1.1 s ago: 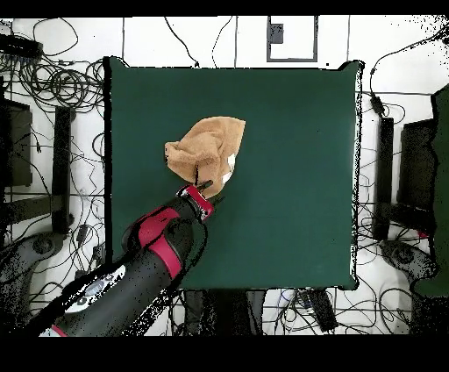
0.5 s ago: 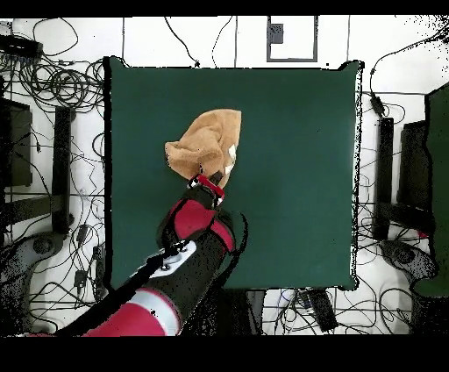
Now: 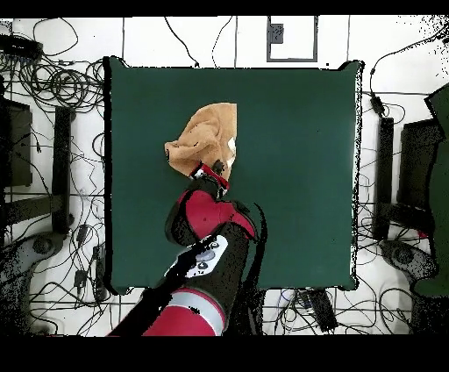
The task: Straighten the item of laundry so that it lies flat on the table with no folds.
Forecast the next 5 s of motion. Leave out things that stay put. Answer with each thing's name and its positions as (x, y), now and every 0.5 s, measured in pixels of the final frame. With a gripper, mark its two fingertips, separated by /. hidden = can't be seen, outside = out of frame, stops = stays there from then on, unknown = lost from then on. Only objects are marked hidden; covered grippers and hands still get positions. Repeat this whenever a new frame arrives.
gripper: (222, 165)/(222, 165) (216, 160)/(216, 160) (200, 154)/(211, 163) (196, 149)/(207, 158) (209, 152)/(218, 162) (209, 149)/(219, 159) (209, 147)/(217, 154) (211, 149)/(211, 149) (211, 149)/(211, 149) (216, 148)/(216, 148) (230, 139)/(230, 139)

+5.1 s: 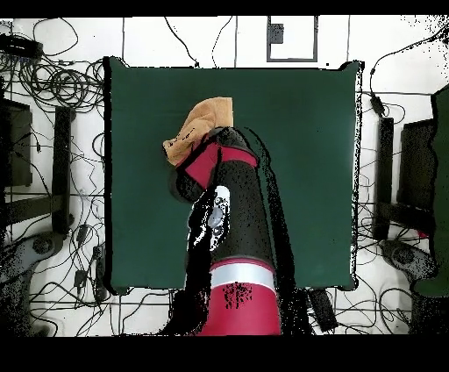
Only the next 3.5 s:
tan towel: (203, 142) (203, 142) (203, 142) (203, 142) (195, 144) (174, 149) (162, 157) (159, 159)
gripper: (235, 132)/(235, 132) (247, 143)/(247, 143) (249, 150)/(249, 150) (245, 147)/(245, 147) (211, 150)/(211, 150) (168, 170)/(168, 170) (143, 185)/(143, 185) (120, 189)/(120, 189)

